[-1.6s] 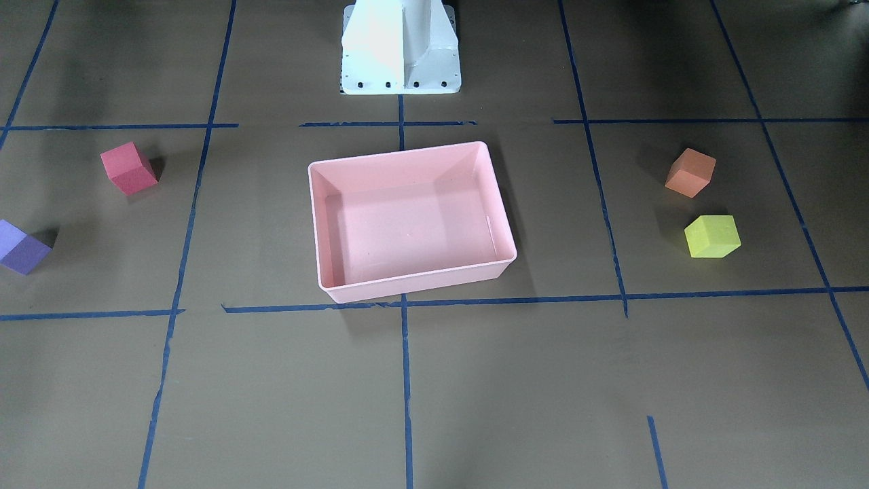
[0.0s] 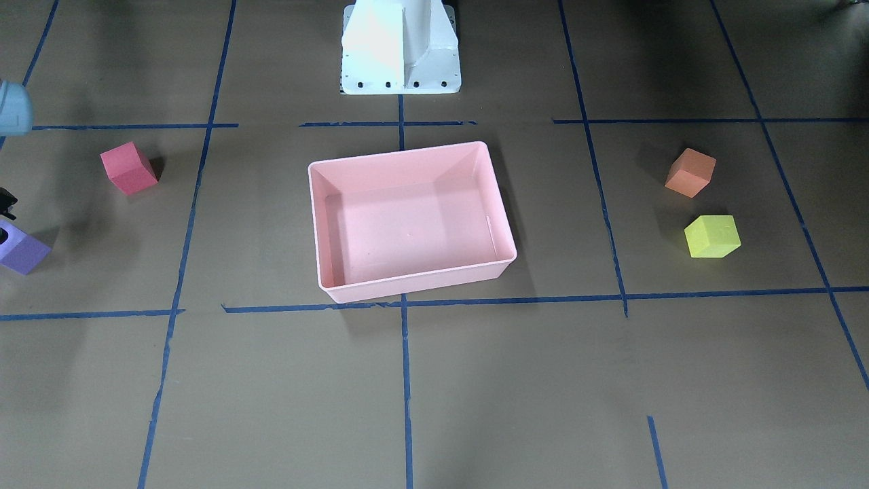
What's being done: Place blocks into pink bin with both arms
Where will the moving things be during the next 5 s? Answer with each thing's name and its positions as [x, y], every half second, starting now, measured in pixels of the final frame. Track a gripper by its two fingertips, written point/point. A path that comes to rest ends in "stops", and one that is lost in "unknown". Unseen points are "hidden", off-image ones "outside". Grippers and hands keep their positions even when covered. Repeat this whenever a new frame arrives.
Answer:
purple block: [20, 247] [18, 258] [34, 251] [51, 244] [94, 231] [227, 204] [285, 202] [339, 201] stops
robot's left gripper: outside outside outside outside outside outside outside outside outside outside [866, 198]/[814, 187]
robot's right gripper: [8, 217]/outside [13, 237]/outside [21, 238]/outside [27, 241]/outside [93, 218]/[59, 237] [259, 187]/[224, 194] [355, 160]/[323, 162] [367, 159]/[315, 163] [335, 171]/[279, 177] [250, 194]/[189, 209] [88, 207]/[20, 234]

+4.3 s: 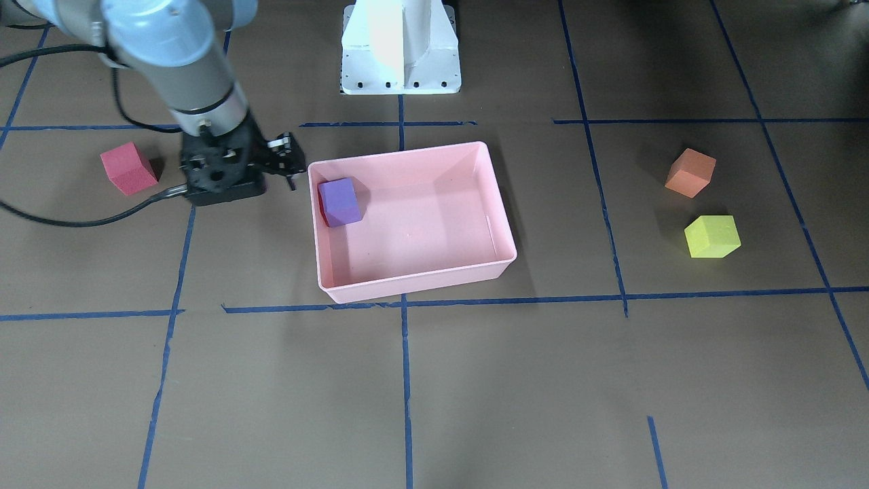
yellow block: [711, 236] [711, 236] [711, 236] [711, 236] [711, 236] [685, 237] [632, 237] [577, 236] [492, 211] [438, 194] [440, 193]
robot's left gripper: outside outside/[841, 178] [812, 215]/[765, 208] [753, 233]/[710, 232] [731, 236]/[690, 236] [712, 243]/[682, 242] [675, 255]/[647, 252] [576, 234]/[545, 233] [461, 185]/[429, 188] [455, 175]/[405, 180] [455, 175]/[406, 180]
robot's right gripper: [290, 185]/[231, 196] [152, 207]/[87, 229] outside outside outside outside outside outside outside [36, 142]/outside [116, 141]/[65, 158]

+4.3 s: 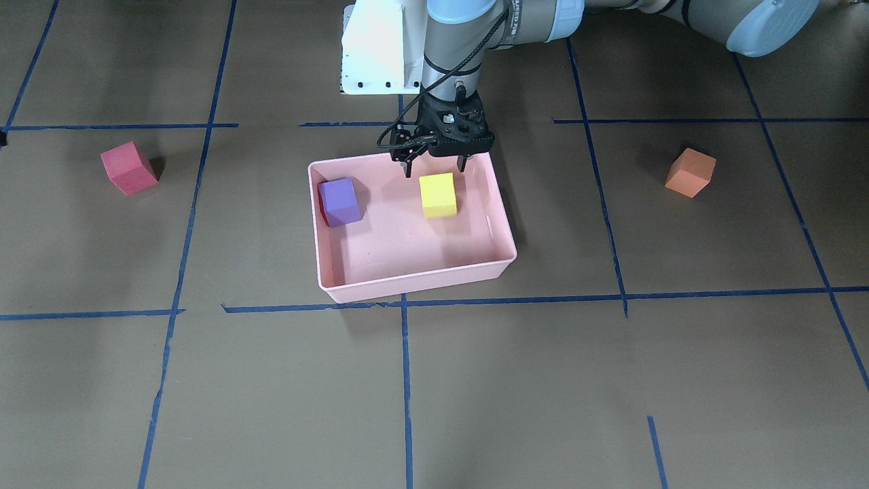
red block: [129, 168] [129, 168] [129, 168] [130, 169] [138, 170] [167, 171] [245, 178] [335, 187] [375, 204] [399, 225] [422, 247]
robot's left gripper: [453, 176]/[407, 180] [455, 175]/[406, 180] [455, 174]/[405, 179] [455, 173]/[405, 177] [458, 172]/[408, 176] [496, 170]/[445, 167] [579, 171]/[528, 159] [651, 169]/[601, 154] [688, 170]/[642, 152] [706, 171]/[660, 154] [713, 178]/[668, 163]
robot's right gripper: [2, 142]/outside [96, 141]/[43, 158] [132, 143]/[84, 160] [147, 157]/[101, 172] [151, 160]/[122, 171] [179, 160]/[149, 171] [259, 163]/[225, 171] [356, 172]/[321, 174] [415, 188]/[368, 186] [419, 188]/[367, 186] [411, 191]/[359, 189]

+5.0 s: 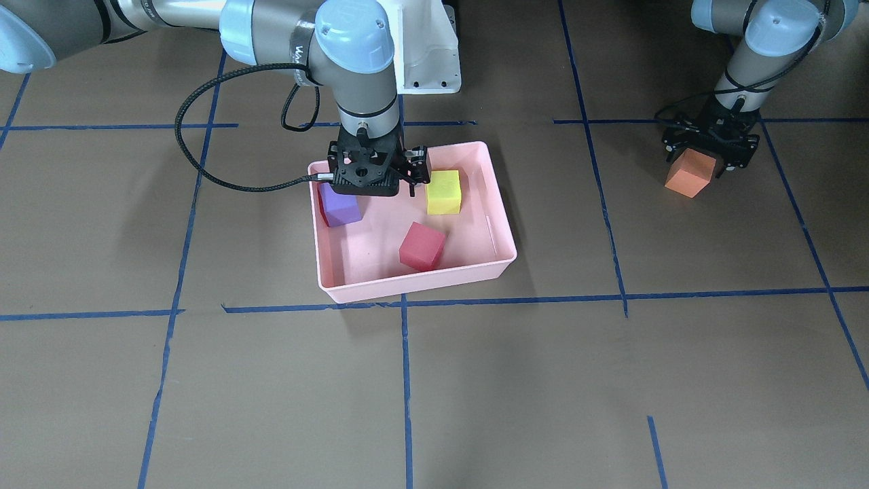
orange block: [690, 173] [686, 172] [682, 171] [681, 184] [643, 199] [572, 207] [501, 215] [464, 219] [472, 218] stops
robot's left gripper: [714, 178]/[669, 163] [715, 182]/[671, 169] [689, 181]/[660, 170] [691, 191]/[664, 180] [663, 213]/[632, 206] [564, 206]/[531, 204] [481, 198]/[448, 200] [534, 203]/[481, 201] [656, 221]/[601, 208] [828, 214]/[769, 199] outside
robot's right gripper: [411, 191]/[359, 189] [407, 192]/[355, 190] [405, 193]/[353, 190] [402, 188]/[349, 187] [362, 189]/[307, 193] [297, 204]/[240, 215] [239, 203]/[180, 219] [203, 200]/[143, 218] [81, 185]/[17, 208] outside outside

